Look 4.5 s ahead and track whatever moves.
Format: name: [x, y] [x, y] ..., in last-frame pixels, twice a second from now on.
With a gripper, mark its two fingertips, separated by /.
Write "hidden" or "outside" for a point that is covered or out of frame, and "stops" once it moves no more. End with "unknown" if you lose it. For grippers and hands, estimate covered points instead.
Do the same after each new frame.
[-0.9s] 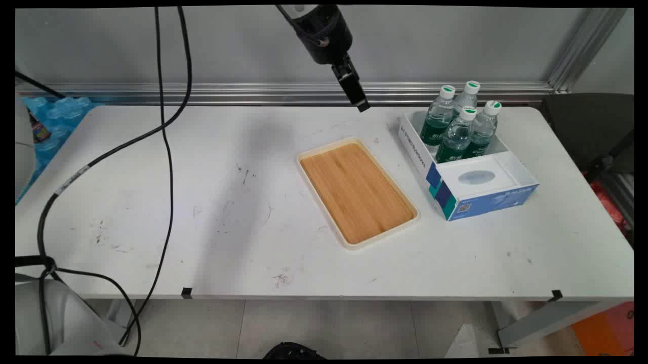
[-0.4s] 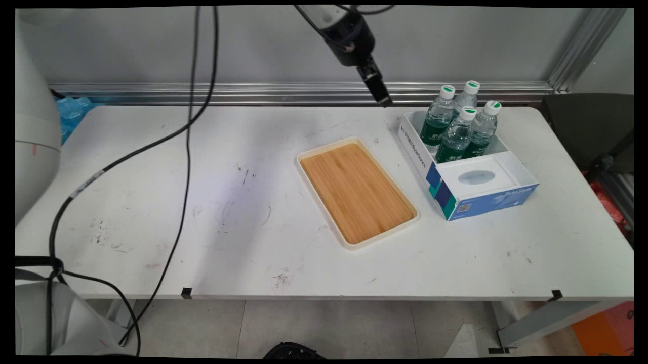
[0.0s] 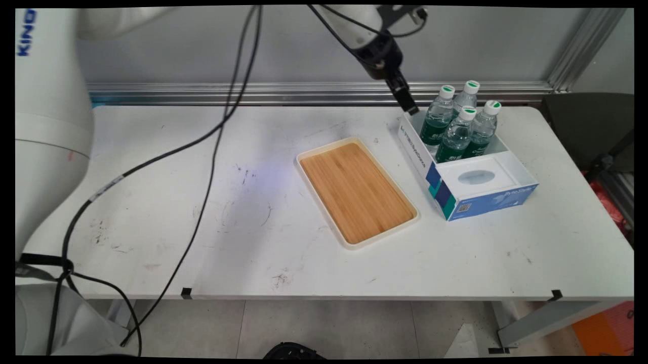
clear water bottle with green label: [436, 121] [436, 121] [436, 121] [436, 119] [439, 110] [419, 101] [396, 92] [375, 89] [365, 109] [357, 125]
black robot gripper: [413, 112]/[407, 102] [434, 124]/[427, 110] [441, 126]/[433, 111] [445, 124]/[438, 111] [448, 115]/[441, 102] [427, 107]/[421, 95] [403, 99]/[398, 88] [382, 97]/[377, 86] [371, 117]/[366, 105] [362, 133]/[357, 120]

